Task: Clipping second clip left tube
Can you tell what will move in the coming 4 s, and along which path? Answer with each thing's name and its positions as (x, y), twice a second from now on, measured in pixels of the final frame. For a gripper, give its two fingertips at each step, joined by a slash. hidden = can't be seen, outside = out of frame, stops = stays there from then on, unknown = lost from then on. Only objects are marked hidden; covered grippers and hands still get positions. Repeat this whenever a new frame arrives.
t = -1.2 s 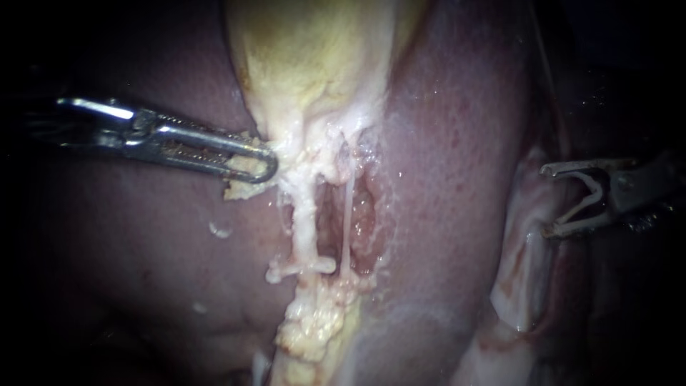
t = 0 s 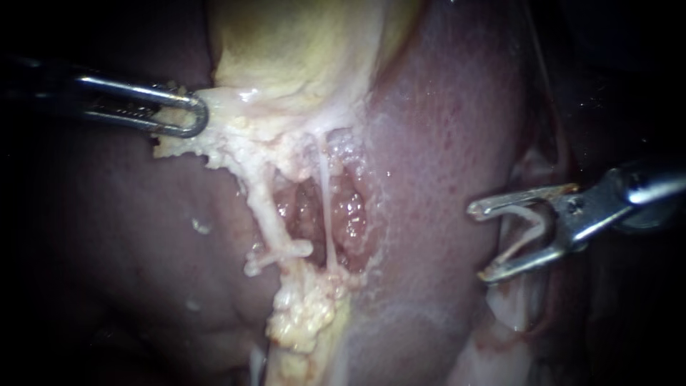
white plastic clip: (519, 235) (409, 234) (366, 240) (348, 240) (324, 251) (300, 260) (283, 273) (276, 288) (272, 292)
thick white tissue tube: (268, 214) (269, 216) (270, 217) (270, 216) (270, 216) (268, 218) (266, 222) (264, 229) (265, 233)
right gripper: (469, 210)/(480, 277) (366, 210)/(369, 277) (323, 220)/(329, 280) (308, 218)/(311, 276) (285, 231)/(288, 288) (260, 239)/(263, 295) (240, 253)/(245, 310) (233, 274)/(239, 317) (233, 287)/(237, 302)

